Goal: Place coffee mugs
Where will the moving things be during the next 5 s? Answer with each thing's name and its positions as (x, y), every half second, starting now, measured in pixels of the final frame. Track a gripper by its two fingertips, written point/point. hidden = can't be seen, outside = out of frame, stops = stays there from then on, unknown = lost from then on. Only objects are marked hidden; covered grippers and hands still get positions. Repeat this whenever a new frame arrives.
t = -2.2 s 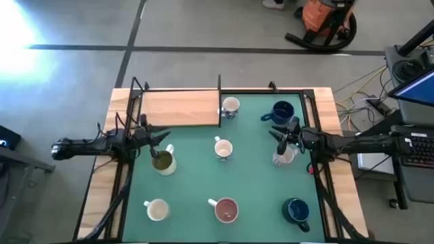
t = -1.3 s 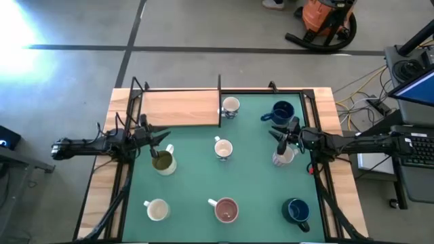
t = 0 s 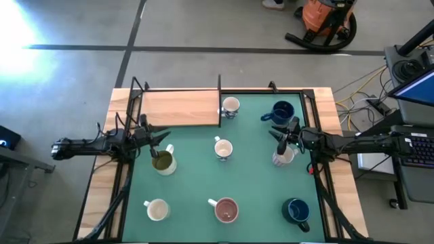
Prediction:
robot's left gripper: (169, 128)/(170, 131) (169, 128)/(170, 131) (169, 128)/(170, 131) (169, 128)/(170, 131) (169, 128)/(170, 131) (164, 122)/(165, 125) (166, 123)/(168, 126) (170, 121)/(172, 124) (174, 132)/(175, 134) (173, 146)/(174, 149) (163, 154)/(165, 156)

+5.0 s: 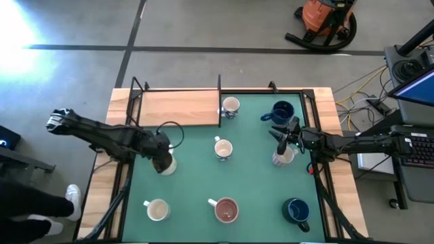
white mug with green interior: (165, 161) (165, 161) (164, 161) (164, 160) (164, 159) (164, 158) (163, 158) (163, 159) (168, 155) (174, 139) (170, 119)
robot's left gripper: (163, 154)/(165, 156) (159, 152)/(161, 155) (160, 151)/(161, 154) (164, 151)/(165, 154) (160, 150)/(160, 153) (163, 149)/(163, 152) (164, 145)/(164, 148) (160, 146)/(161, 150) (165, 149)/(165, 149) (170, 129)/(170, 129) (160, 111)/(160, 111)

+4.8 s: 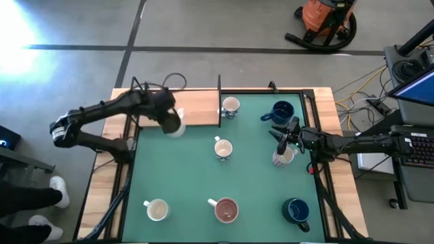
white mug with green interior: (174, 124) (165, 112) (166, 109) (166, 109) (166, 109) (166, 108) (163, 101) stops
robot's left gripper: (166, 115)/(166, 115) (158, 105)/(158, 105) (158, 101)/(159, 103) (158, 100)/(160, 102) (159, 99)/(161, 101) (160, 101)/(160, 101) (154, 97)/(154, 97) (154, 96)/(155, 96) (152, 95)/(155, 96) (160, 85)/(163, 90) (167, 87)/(168, 93)

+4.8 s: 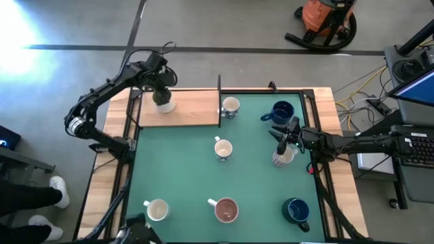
robot's left gripper: (167, 86)/(168, 91) (168, 89)/(169, 94) (169, 88)/(170, 93) (167, 89)/(168, 94) (170, 88)/(171, 93) (167, 89)/(168, 94) (165, 92)/(166, 95) (160, 92)/(161, 92) (152, 91)/(152, 91) stops

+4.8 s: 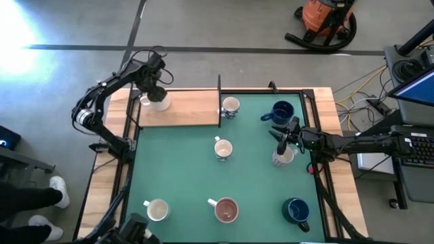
white mug with green interior: (157, 99) (156, 98) (154, 98) (152, 97) (148, 95) stops
robot's left gripper: (147, 91)/(151, 93) (157, 96)/(160, 99) (161, 100)/(163, 103) (161, 102)/(161, 103) (156, 99)/(156, 99) (153, 97)/(154, 98) (153, 99)/(155, 101) (153, 95)/(156, 98) (160, 104)/(163, 108) (171, 136)/(174, 140) (166, 182)/(172, 186)

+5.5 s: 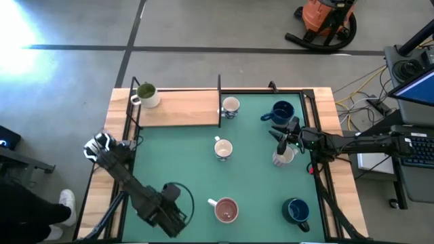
plain white mug: hidden hidden hidden hidden hidden (149, 126) (147, 117) (143, 115) stops
robot's left gripper: (163, 205)/(171, 212) (162, 210)/(170, 216) (169, 214)/(170, 215) (171, 186)/(171, 187) (163, 148)/(164, 148) (158, 131)/(159, 131) (153, 120)/(153, 121) (150, 116)/(151, 116) stops

